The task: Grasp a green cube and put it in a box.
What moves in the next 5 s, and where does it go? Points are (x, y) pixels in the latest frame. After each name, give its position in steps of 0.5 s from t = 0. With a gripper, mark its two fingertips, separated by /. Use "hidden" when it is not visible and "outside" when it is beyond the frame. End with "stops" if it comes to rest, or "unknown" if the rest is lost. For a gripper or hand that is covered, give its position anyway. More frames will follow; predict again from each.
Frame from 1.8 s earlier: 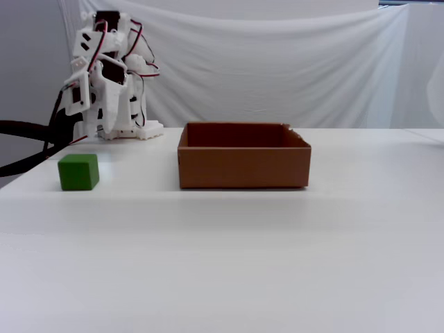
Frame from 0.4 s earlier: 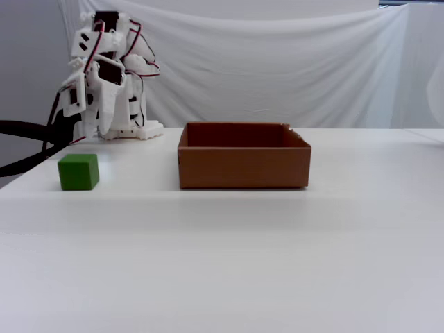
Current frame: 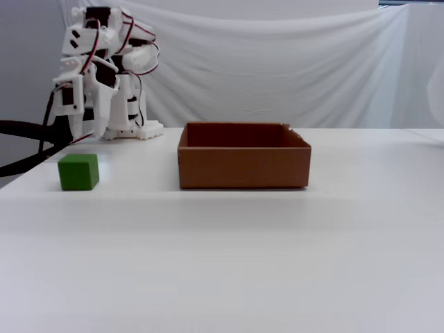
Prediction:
green cube: (79, 172) (79, 172) (79, 172) (79, 172) (80, 172) (82, 172) (82, 172) (86, 164) (94, 137) (149, 97) (222, 123)
white robot gripper: (77, 139)/(98, 137) (67, 126)/(98, 126) (64, 141)/(103, 142) (63, 155)/(107, 157) (65, 164)/(112, 165) (68, 166)/(110, 167) (69, 167)/(105, 169) (73, 159)/(108, 161) (81, 130)/(117, 134) (132, 92)/(171, 94) (208, 121)/(234, 119)

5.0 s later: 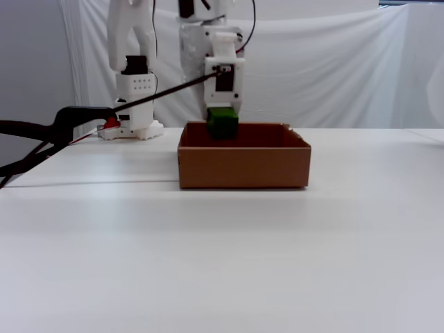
green cube: (222, 123) (230, 133) (237, 142) (245, 152) stops
white robot gripper: (208, 121)/(234, 119) (177, 110)/(210, 105) (147, 99)/(185, 92) (116, 87)/(161, 78) (102, 113)/(135, 106) (87, 138)/(109, 135) stops

